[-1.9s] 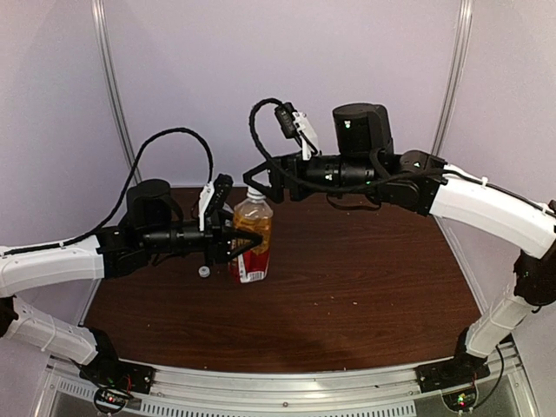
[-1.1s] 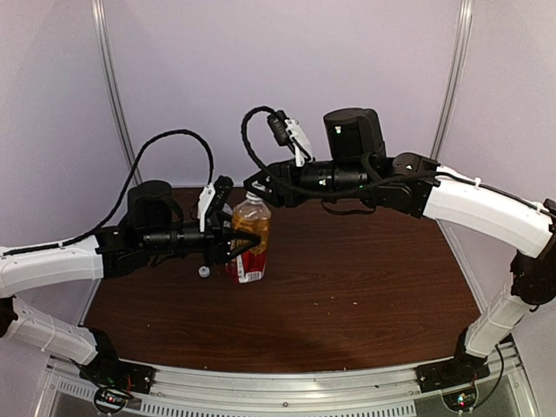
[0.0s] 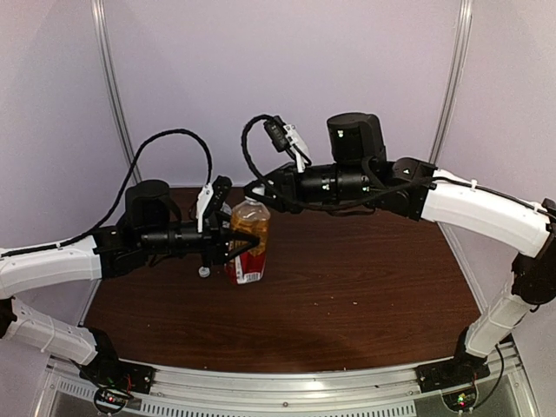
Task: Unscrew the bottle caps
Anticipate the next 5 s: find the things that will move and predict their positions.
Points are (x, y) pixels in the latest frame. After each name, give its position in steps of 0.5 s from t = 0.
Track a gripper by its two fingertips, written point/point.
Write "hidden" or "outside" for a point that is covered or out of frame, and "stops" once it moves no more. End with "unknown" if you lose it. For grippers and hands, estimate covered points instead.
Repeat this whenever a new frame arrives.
amber drink bottle with red label: (248, 240) (250, 261) (249, 255) (250, 246) (250, 240) (248, 238) (247, 238) (247, 245) (248, 259) (248, 256) (249, 246)
white bottle cap: (255, 191) (257, 206) (254, 201) (254, 195) (254, 190) (253, 188) (252, 188) (253, 193) (255, 205) (254, 202) (254, 194)
robot's left gripper: (253, 229)/(258, 241) (260, 250)/(256, 264) (259, 246)/(256, 260) (257, 236)/(257, 250) (255, 229)/(258, 241) (252, 228)/(257, 239) (250, 226)/(255, 237) (252, 234)/(255, 246) (258, 251)/(254, 264) (257, 246)/(255, 260) (255, 235)/(257, 248)
robot's right gripper: (247, 190)/(253, 186) (254, 210)/(251, 201) (258, 206)/(256, 194) (264, 201)/(267, 182) (243, 172)/(265, 164) (242, 187)/(257, 181) (245, 186)/(254, 183) (250, 193)/(253, 187) (256, 209)/(253, 201) (261, 210)/(258, 193) (255, 188)/(266, 172)

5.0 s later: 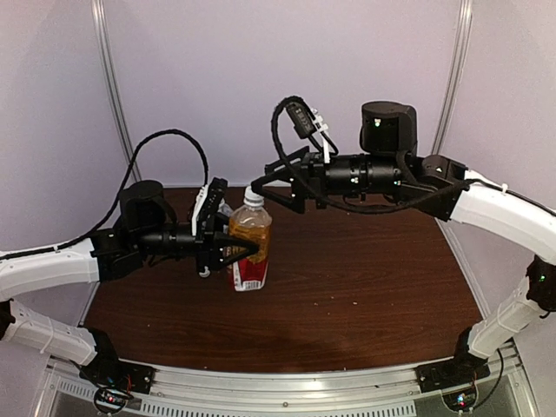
amber drink bottle with red label: (249, 245) (248, 240) (247, 240) (246, 248) (236, 236) (219, 220) (216, 219) (221, 224) (234, 235) (247, 247) (251, 250)
white bottle cap: (254, 194) (254, 189) (253, 189) (270, 184) (293, 205) (293, 267) (279, 285) stops
robot's left gripper: (255, 235)/(257, 247) (253, 228)/(257, 240) (251, 228)/(255, 240) (253, 241)/(253, 255) (242, 225)/(244, 239) (219, 209)/(228, 219) (215, 208)/(225, 218) (216, 211)/(225, 222) (225, 218)/(233, 229) (250, 239)/(254, 251) (256, 242)/(258, 255)
robot's right gripper: (253, 186)/(266, 171) (242, 186)/(259, 180) (244, 187)/(251, 183) (264, 183)/(266, 177) (288, 204)/(292, 199) (286, 268)/(292, 264) (272, 285)/(278, 280) (270, 280)/(289, 264) (285, 248)/(305, 228) (269, 218)/(281, 191) (255, 225)/(263, 209)

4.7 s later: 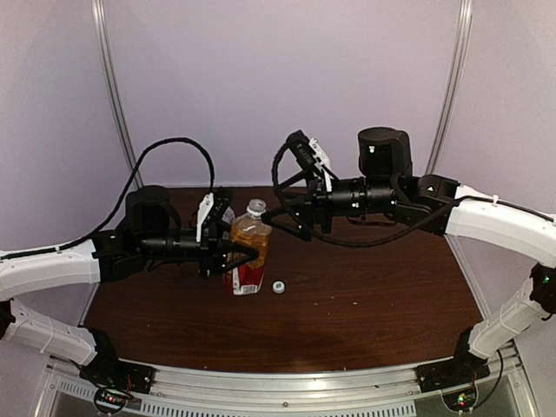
amber drink bottle with red label: (249, 248) (251, 251) (254, 253) (260, 250) (276, 242) (283, 241) stops
robot's left gripper: (253, 241)/(256, 253) (257, 245)/(259, 257) (258, 246)/(260, 260) (254, 235)/(262, 263) (224, 212)/(244, 237) (210, 212)/(234, 234) (207, 213)/(231, 235) (204, 213)/(230, 234) (185, 215)/(216, 231) (160, 206)/(195, 215) (138, 189)/(173, 195)
robot's right gripper: (262, 218)/(274, 193) (254, 224)/(260, 210) (253, 220)/(256, 213) (259, 218)/(263, 210) (276, 206)/(284, 200) (276, 224)/(284, 218) (276, 221)/(284, 215) (275, 230)/(294, 216) (286, 214)/(315, 196) (330, 207)/(361, 192) (366, 197)/(399, 187)

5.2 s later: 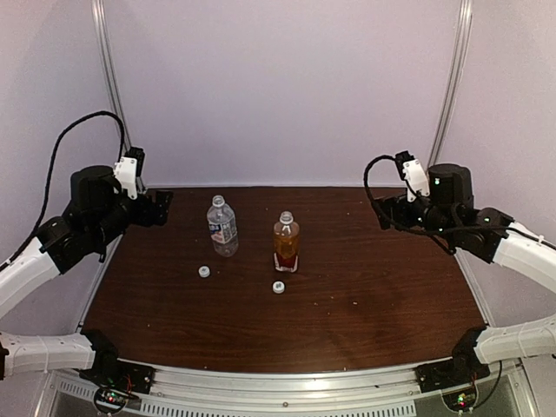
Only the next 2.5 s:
robot's left gripper: (137, 188)/(171, 194) (136, 194)/(169, 202) (140, 197)/(173, 207) (137, 197)/(170, 206) stops

